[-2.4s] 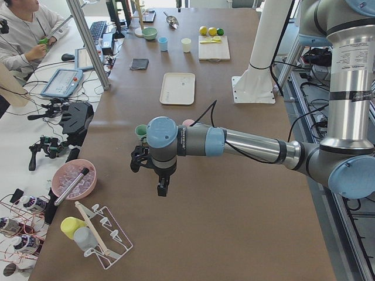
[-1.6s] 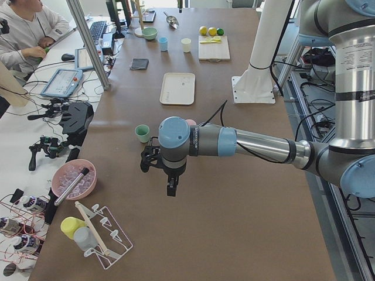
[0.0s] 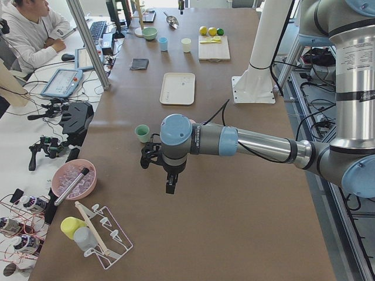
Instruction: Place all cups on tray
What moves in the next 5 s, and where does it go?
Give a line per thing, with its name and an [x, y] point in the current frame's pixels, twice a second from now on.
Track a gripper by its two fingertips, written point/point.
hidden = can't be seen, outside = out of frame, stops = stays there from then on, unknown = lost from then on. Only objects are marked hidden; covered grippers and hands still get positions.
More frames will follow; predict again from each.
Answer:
cream cup: [186, 45] [186, 45] [187, 45] [187, 46] [185, 53] [183, 63] [183, 68] [184, 71] [185, 75] stops
pink cup: [189, 128] hidden hidden hidden hidden [189, 128] [188, 126] [187, 123] [185, 120] [181, 106] [177, 91]
robot's left gripper: [171, 189]/[176, 168] [171, 184]/[174, 163] [171, 179]/[173, 158] [173, 174]/[174, 155] [177, 161]/[176, 144] [181, 146]/[179, 132] [185, 137]/[184, 125] [188, 134]/[187, 125] [187, 127]/[187, 126] [180, 103]/[180, 102] [178, 94]/[178, 93]
robot's right gripper: [182, 15]/[180, 10] [182, 26]/[181, 22] [186, 38]/[185, 35] [188, 43]/[187, 41] [184, 49]/[184, 49] [183, 60]/[183, 60] [186, 71]/[186, 71] [183, 68]/[183, 67] [173, 45]/[173, 40] [168, 38]/[167, 32] [164, 37]/[164, 31]

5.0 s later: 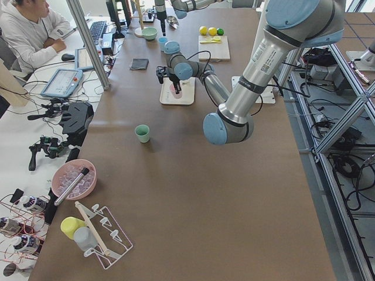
blue cup: [163, 44] [163, 44] [163, 47] [165, 56] [167, 66] [168, 70] [169, 72] stops
green cup: [142, 133] [142, 133] [142, 133] [142, 133] [142, 133] [143, 126] [145, 115] [146, 105] [154, 100] [162, 94] [168, 91]
robot's left gripper: [178, 94]/[178, 94] [182, 94]/[181, 91] [179, 92]/[175, 81] [163, 115]/[164, 103] [142, 141]/[145, 128] [139, 144]/[141, 131] [143, 141]/[144, 135] [146, 112]/[146, 112] [163, 95]/[163, 95] [170, 96]/[169, 92] [163, 101]/[163, 90]
robot's right gripper: [165, 37]/[164, 31] [164, 39]/[164, 34] [165, 42]/[165, 41] [162, 46]/[163, 46] [167, 63]/[167, 62] [172, 72]/[172, 72] [166, 63]/[168, 59] [164, 52]/[166, 47] [165, 44]/[166, 40] [165, 41]/[166, 36] [167, 34]/[167, 29]

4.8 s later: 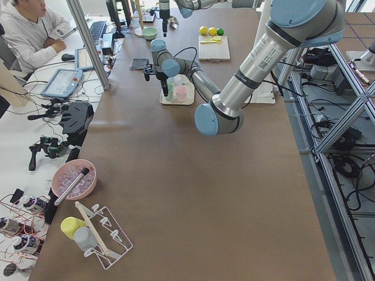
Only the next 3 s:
robot's left gripper: [166, 97]/[164, 88] [156, 117]/[158, 105] [144, 158]/[152, 144] [155, 185]/[164, 167] [158, 188]/[167, 170] stops
robot's right gripper: [166, 37]/[166, 33] [169, 27]/[169, 23] [173, 18]/[172, 13] [176, 14]/[174, 9] stops

